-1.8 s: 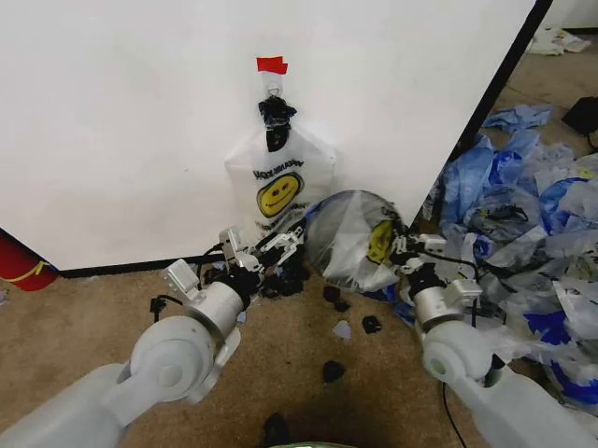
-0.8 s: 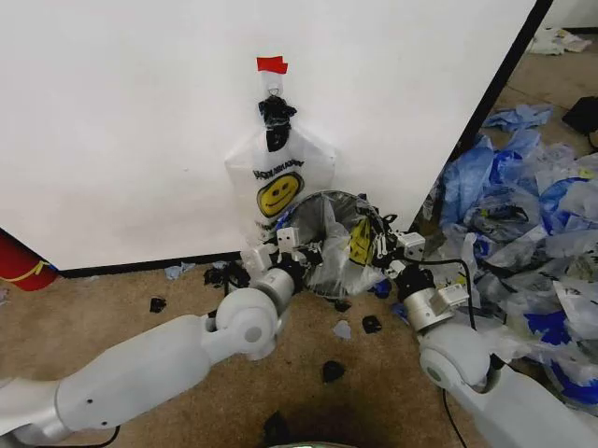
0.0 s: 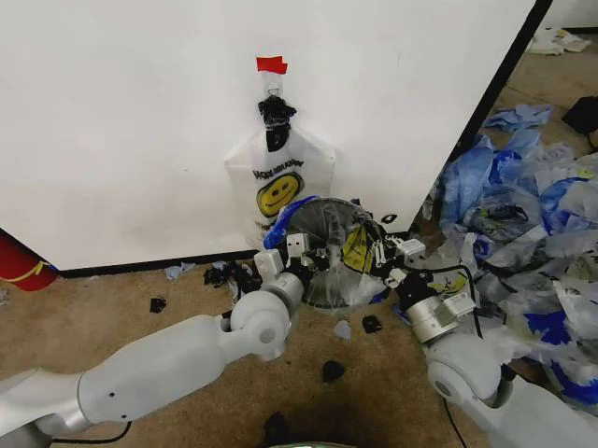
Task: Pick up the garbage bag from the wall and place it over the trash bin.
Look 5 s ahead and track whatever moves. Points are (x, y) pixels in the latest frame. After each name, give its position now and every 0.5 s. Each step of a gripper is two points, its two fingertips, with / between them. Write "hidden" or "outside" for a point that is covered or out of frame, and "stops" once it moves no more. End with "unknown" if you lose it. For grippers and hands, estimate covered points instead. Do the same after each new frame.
black mesh trash bin: (334, 253) (337, 250) (342, 244) (344, 244) (343, 244) (338, 246) (336, 248) (335, 250) (333, 251) (328, 256) (324, 257)
translucent smiley-face garbage bag: (331, 253) (335, 249) (341, 242) (343, 242) (342, 242) (337, 244) (334, 247) (334, 248) (332, 250) (327, 255) (323, 257)
robot's left gripper: (329, 243)/(329, 243) (346, 245)/(354, 244) (272, 195)/(289, 188) (279, 209)/(309, 205) (289, 216)/(318, 213) (283, 218)/(313, 214) (281, 212)/(301, 207) (287, 212)/(291, 211) (286, 208)/(286, 208) (273, 207)/(273, 207) (270, 219)/(270, 219)
robot's right gripper: (370, 220)/(369, 220) (373, 221)/(373, 221) (386, 214)/(385, 214) (391, 214)/(391, 214) (389, 213)/(389, 213) (382, 216)/(382, 216) (378, 218)/(378, 218) (378, 220)/(378, 220) (378, 221)/(378, 221) (375, 226)/(375, 226) (373, 224)/(373, 224)

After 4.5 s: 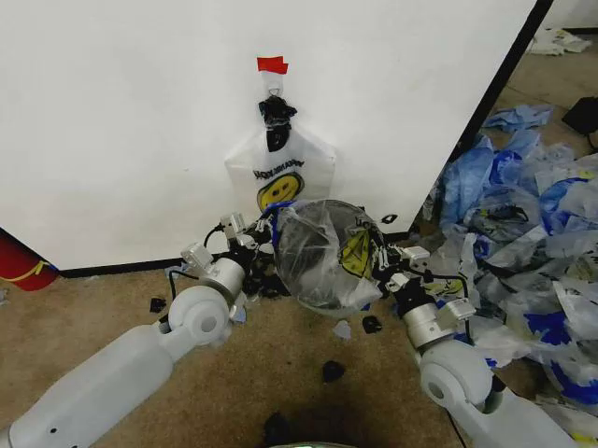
black mesh trash bin: (328, 256) (324, 257) (319, 257) (317, 257) (316, 257) (314, 259) (315, 258) (320, 256) (326, 254) (329, 256) (339, 254)
translucent smiley-face garbage bag: (327, 255) (323, 257) (319, 257) (317, 257) (315, 257) (312, 259) (313, 257) (317, 254) (324, 253) (328, 256) (340, 254)
robot's left gripper: (273, 207)/(273, 207) (270, 219)/(270, 219) (268, 227)/(268, 227) (263, 230)/(263, 230) (253, 229)/(259, 226) (239, 224)/(258, 216) (227, 229)/(251, 218) (219, 233)/(244, 221) (245, 232)/(265, 219) (252, 244)/(274, 237) (238, 226)/(260, 219)

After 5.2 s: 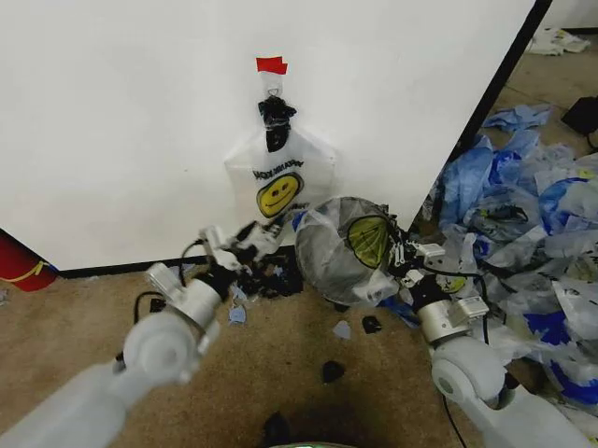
black mesh trash bin: (346, 251) (351, 245) (349, 246) (346, 247) (340, 249) (335, 252) (329, 263) (327, 270) (330, 266) stops
translucent smiley-face garbage bag: (347, 251) (352, 245) (350, 245) (347, 246) (341, 249) (335, 251) (329, 261) (328, 268) (331, 265) stops
robot's left gripper: (253, 221)/(277, 214) (310, 230)/(327, 228) (340, 242)/(340, 242) (337, 240)/(337, 240) (346, 238)/(347, 238) (351, 240)/(351, 240) (348, 233)/(348, 233) (350, 241)/(350, 241) (357, 257)/(357, 257) (351, 251)/(351, 251) (349, 244)/(350, 244)
robot's right gripper: (392, 223)/(392, 223) (398, 216)/(398, 216) (388, 217)/(388, 217) (391, 215)/(390, 215) (380, 218)/(380, 218) (377, 220)/(377, 220) (368, 229)/(368, 230) (366, 231)/(366, 231) (368, 229)/(368, 229) (366, 232)/(366, 232) (365, 237)/(364, 237)

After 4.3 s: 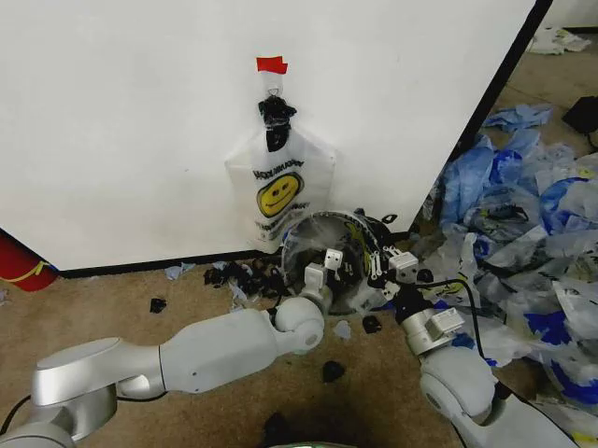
black mesh trash bin: (332, 264) (331, 265) (331, 265) (330, 265) (330, 266) (304, 292) (289, 304) (287, 308) (289, 313) stops
translucent smiley-face garbage bag: (333, 263) (332, 264) (332, 264) (331, 264) (330, 263) (304, 287) (289, 299) (286, 303) (289, 308) stops
robot's left gripper: (353, 256)/(353, 256) (347, 245)/(347, 245) (354, 244)/(354, 244) (343, 240)/(343, 240) (308, 197)/(308, 197) (239, 176)/(239, 176) (220, 209)/(223, 207) (200, 218)/(219, 209) (186, 237)/(218, 221) (181, 236)/(213, 221) (142, 220)/(184, 212)
robot's right gripper: (369, 229)/(369, 229) (364, 236)/(364, 236) (367, 236)/(367, 236) (377, 233)/(377, 233) (374, 242)/(374, 242) (347, 264)/(347, 264) (330, 275)/(330, 275) (326, 282)/(322, 281) (332, 293)/(312, 289) (349, 297)/(319, 292) (473, 234)/(428, 234)

